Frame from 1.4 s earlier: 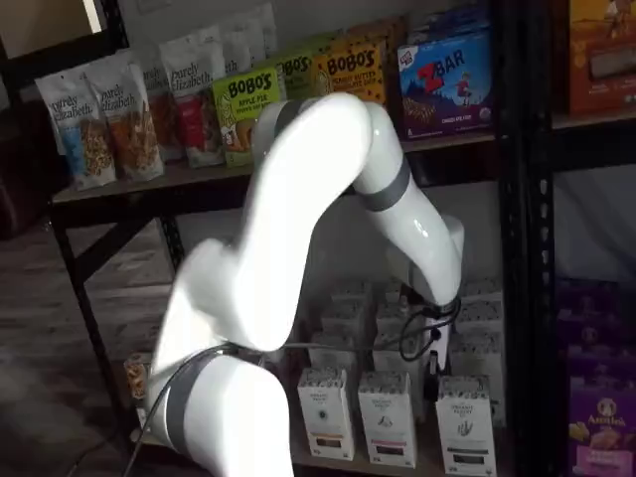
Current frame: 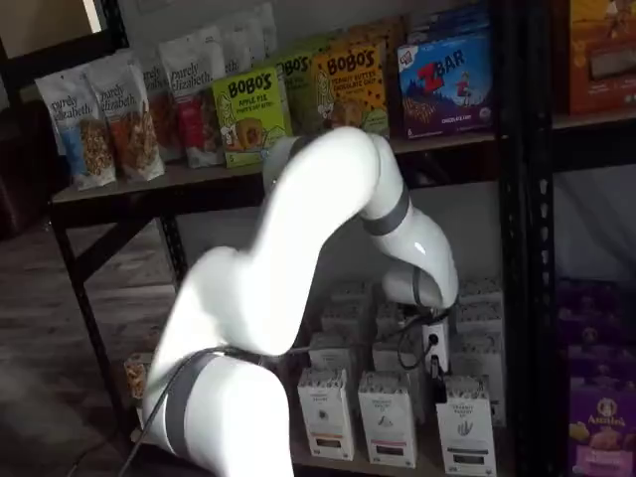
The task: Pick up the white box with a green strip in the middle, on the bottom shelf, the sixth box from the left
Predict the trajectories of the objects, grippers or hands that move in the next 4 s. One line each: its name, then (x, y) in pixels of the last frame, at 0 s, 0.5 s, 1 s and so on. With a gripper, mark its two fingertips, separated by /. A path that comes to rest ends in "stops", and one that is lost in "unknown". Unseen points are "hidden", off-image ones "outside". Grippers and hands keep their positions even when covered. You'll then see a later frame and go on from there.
white box with green strip: (466, 426) (466, 426) (466, 426) (466, 426) (465, 427) (465, 428) (464, 428) (444, 430) (424, 432)
gripper: (440, 398)/(441, 366) (449, 404)/(450, 374) (449, 410)/(450, 379) (450, 414)/(450, 380) (451, 412)/(452, 386) (452, 410)/(452, 389) (450, 410)/(450, 390) (433, 414)/(434, 394) (409, 415)/(411, 394)

